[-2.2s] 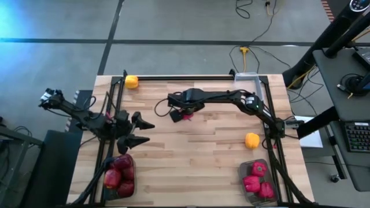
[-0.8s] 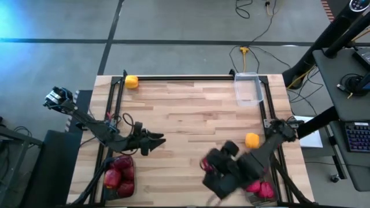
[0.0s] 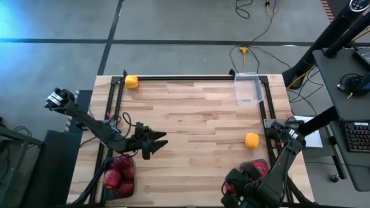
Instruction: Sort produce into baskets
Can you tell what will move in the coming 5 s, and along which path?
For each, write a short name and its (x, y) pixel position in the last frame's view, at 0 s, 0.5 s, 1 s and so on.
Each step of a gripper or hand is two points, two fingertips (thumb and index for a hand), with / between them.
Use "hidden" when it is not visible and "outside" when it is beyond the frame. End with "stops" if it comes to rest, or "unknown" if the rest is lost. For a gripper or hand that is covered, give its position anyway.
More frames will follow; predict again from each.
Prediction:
red bell pepper: (232, 187) (247, 182) hidden (249, 166) (248, 166) hidden (257, 165) stops
yellow bell pepper: (252, 140) (252, 140) (252, 140) (252, 140) (252, 140) (252, 140) (252, 140) (252, 140) (251, 139) (248, 134) hidden
robot's left gripper: (167, 134)/(168, 141) (165, 132)/(166, 140) (165, 129)/(167, 138) (166, 131)/(167, 140) (162, 125)/(164, 134) (159, 117)/(161, 126) (156, 116)/(158, 126) (154, 114)/(156, 124) (155, 118)/(157, 129) (155, 116)/(158, 126) (159, 103)/(163, 111)
robot's right gripper: (227, 190)/(236, 179) (243, 195)/(252, 185) (245, 175)/(255, 166) (247, 174)/(259, 165) (247, 177)/(259, 168) (246, 168)/(260, 162) (251, 167)/(266, 161) (244, 146)/(260, 144) (244, 138)/(258, 141) (242, 142)/(254, 145) (233, 119)/(244, 120)

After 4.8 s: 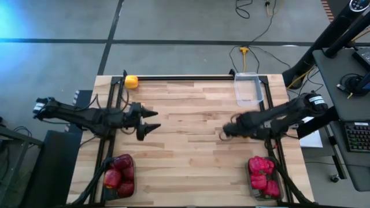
yellow bell pepper: (246, 131) (245, 88) (245, 85) (245, 88) (246, 87) (245, 88) hidden hidden hidden hidden hidden
yellow bell pepper: (131, 82) hidden (131, 82) (131, 82) (131, 82) (131, 82) (130, 82) (129, 83) (129, 84) (137, 87) (163, 95)
robot's left gripper: (158, 114)/(160, 124) (154, 88)/(162, 92) (142, 66)/(152, 68) (140, 62)/(149, 69) (133, 64)/(140, 75) (132, 72)/(137, 83) (129, 72)/(133, 83) (129, 76)/(134, 86) (130, 78)/(134, 86) (133, 82)/(137, 86) (164, 86)/(167, 90)
robot's right gripper: (238, 136)/(248, 138) (236, 97)/(246, 97) (241, 84)/(250, 86) (239, 87)/(250, 88) (238, 72)/(250, 73) (228, 70)/(240, 70) (220, 78)/(232, 76) (218, 80)/(230, 79) (216, 83)/(228, 81) (216, 85)/(227, 82) (214, 88)/(224, 82)

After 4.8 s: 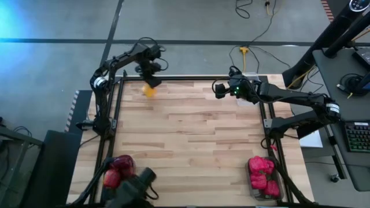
yellow bell pepper: (149, 90) (185, 102) (192, 109) (197, 113) (197, 113) (196, 113) (198, 109) (219, 97) (245, 93) (247, 95) (246, 96)
hand on the right: outside outside outside (49, 171)/(47, 179) outside (97, 60)/(94, 65) (122, 52)/(118, 57) (128, 35)/(124, 39) (121, 28)/(117, 31) outside outside
robot's left gripper: (148, 84)/(152, 88) (184, 94)/(187, 99) (194, 102)/(197, 108) (193, 100)/(196, 107) (168, 127)/(171, 136) (167, 138)/(168, 146) (167, 137)/(167, 145) (152, 140)/(145, 151) (147, 137)/(140, 147) (143, 136)/(135, 146) (142, 136)/(134, 146)
robot's right gripper: (216, 84)/(227, 82) (212, 101)/(219, 92) (208, 119)/(212, 108) (202, 121)/(207, 110) (200, 119)/(201, 107) (198, 116)/(198, 105) (196, 117)/(196, 108) (221, 92)/(226, 84) (242, 96)/(253, 91) (239, 92)/(252, 88) (219, 116)/(220, 112)

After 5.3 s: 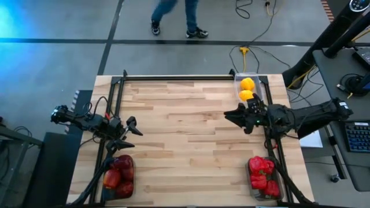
robot's left gripper: (142, 136)/(135, 146) (143, 130)/(138, 141) (145, 125)/(141, 135) (146, 126)/(144, 135) (146, 136)/(141, 147) (147, 137)/(142, 147) stops
robot's right gripper: (225, 115)/(224, 112) (240, 112)/(240, 112) (237, 121)/(237, 121) (231, 122)/(231, 122) (230, 123)/(230, 123) (230, 123)/(230, 123) (230, 123)/(230, 123) (233, 118)/(233, 118) stops

